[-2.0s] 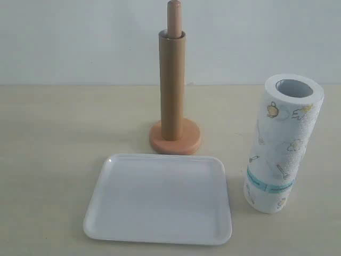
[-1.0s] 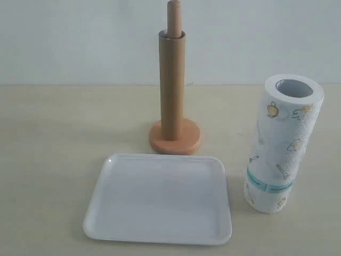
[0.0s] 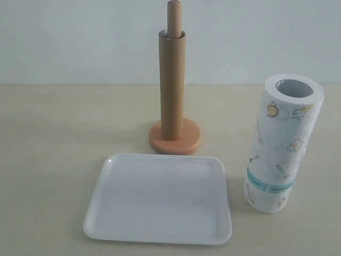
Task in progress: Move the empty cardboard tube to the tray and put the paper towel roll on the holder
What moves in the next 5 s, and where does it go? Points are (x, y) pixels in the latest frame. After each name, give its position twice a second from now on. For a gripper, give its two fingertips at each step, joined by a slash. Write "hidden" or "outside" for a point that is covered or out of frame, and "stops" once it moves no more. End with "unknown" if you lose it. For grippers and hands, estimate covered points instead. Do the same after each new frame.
brown cardboard tube: (172, 87) (172, 87) (172, 87) (172, 87) (172, 87) (173, 87) (175, 86) (175, 85) (173, 77) (171, 53) (170, 20)
robot's left gripper: outside outside (87, 78)/(90, 78) (159, 94)/(161, 94) (150, 105)/(164, 109) (149, 93)/(180, 109) (163, 83)/(193, 96) (166, 83)/(188, 91) (164, 78)/(186, 85) (160, 48)/(184, 54) (160, 5)/(186, 10)

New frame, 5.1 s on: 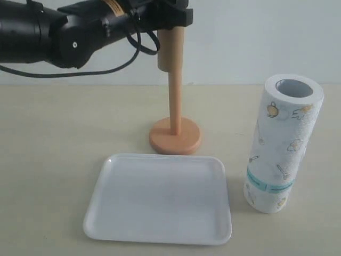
brown cardboard tube: (170, 13) (166, 7) hidden (53, 19) (102, 182) (143, 172) (151, 182) (143, 196) stops
robot's left gripper: outside outside outside outside (112, 168)/(106, 203) (149, 158)/(144, 187) (157, 167)/(157, 196) (150, 177)/(152, 216) (155, 139)/(161, 179) (142, 114)/(143, 116) (84, 49)/(86, 51)

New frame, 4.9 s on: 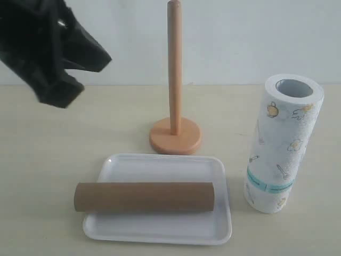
robot's left gripper: (101, 60)/(103, 63) outside outside outside outside outside outside outside stops

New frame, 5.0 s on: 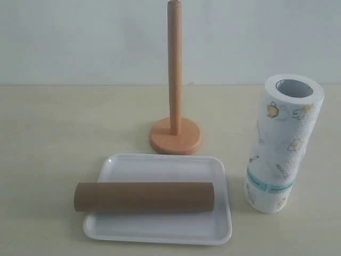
white printed paper towel roll: (282, 143) (282, 143) (282, 143) (282, 143) (282, 143) (282, 143) (282, 143) (281, 143) (284, 138) (290, 121) (286, 83)
robot's right gripper: outside outside outside (303, 177)/(303, 177) (280, 170)/(335, 158) (271, 163)/(329, 145) (247, 148)/(301, 130) (254, 125)/(296, 121) (259, 122)/(301, 121) (256, 121)/(299, 115) (251, 64)/(299, 50)

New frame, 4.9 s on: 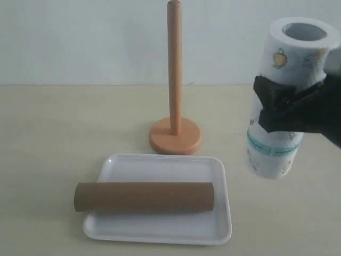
white printed paper towel roll: (288, 98) (279, 24) hidden hidden (176, 2) (177, 4) (176, 7) (169, 10) (170, 12) (178, 16) (190, 18)
robot's right gripper: (258, 80)/(306, 70) outside outside outside outside outside outside outside outside outside outside

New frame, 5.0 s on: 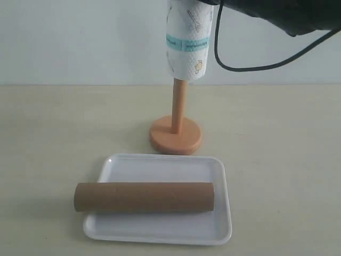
white printed paper towel roll: (190, 18) (190, 29) (180, 45) (176, 60) (175, 65) (173, 75) (172, 84) stops
robot's right gripper: outside outside (156, 21)/(194, 16) (153, 41)/(188, 34) (152, 45)/(187, 41) (149, 44)/(192, 39) (148, 16)/(197, 14) outside outside stops

